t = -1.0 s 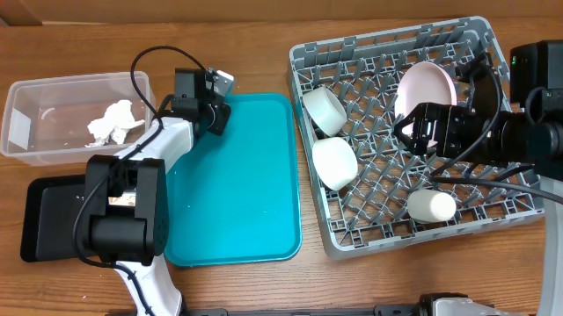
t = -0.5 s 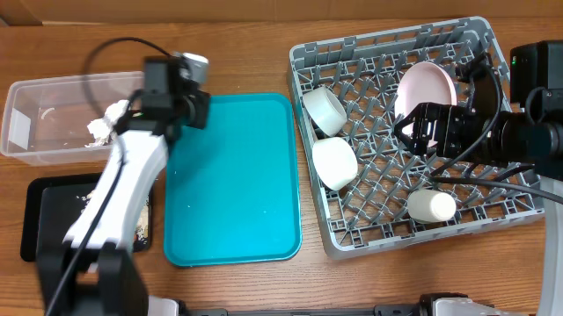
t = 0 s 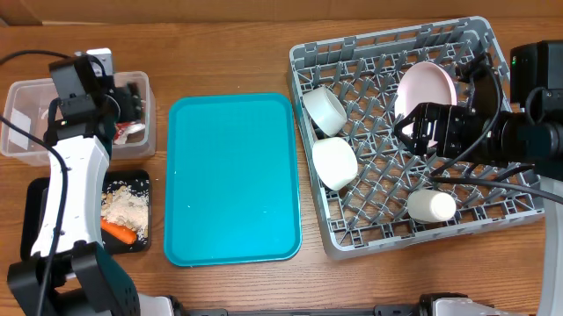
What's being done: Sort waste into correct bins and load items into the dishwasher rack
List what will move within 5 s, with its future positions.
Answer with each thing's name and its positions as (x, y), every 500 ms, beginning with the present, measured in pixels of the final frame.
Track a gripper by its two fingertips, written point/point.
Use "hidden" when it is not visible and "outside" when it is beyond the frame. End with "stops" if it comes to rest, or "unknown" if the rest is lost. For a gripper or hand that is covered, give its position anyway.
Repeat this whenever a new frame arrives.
robot's left gripper: (101, 99)/(138, 95) (135, 124)/(194, 137) (139, 151)/(199, 168) (140, 150)/(200, 167) (141, 150)/(200, 167) (141, 150)/(200, 167) (140, 150)/(200, 167) (140, 151)/(199, 168) (137, 158)/(196, 171) (149, 181)/(202, 187) (163, 185)/(209, 189)
robot's right gripper: (396, 133)/(445, 139) (416, 154)/(471, 151) (425, 174)/(482, 167) (436, 127)/(503, 112) (388, 181)/(438, 166) (376, 191)/(421, 176) stops

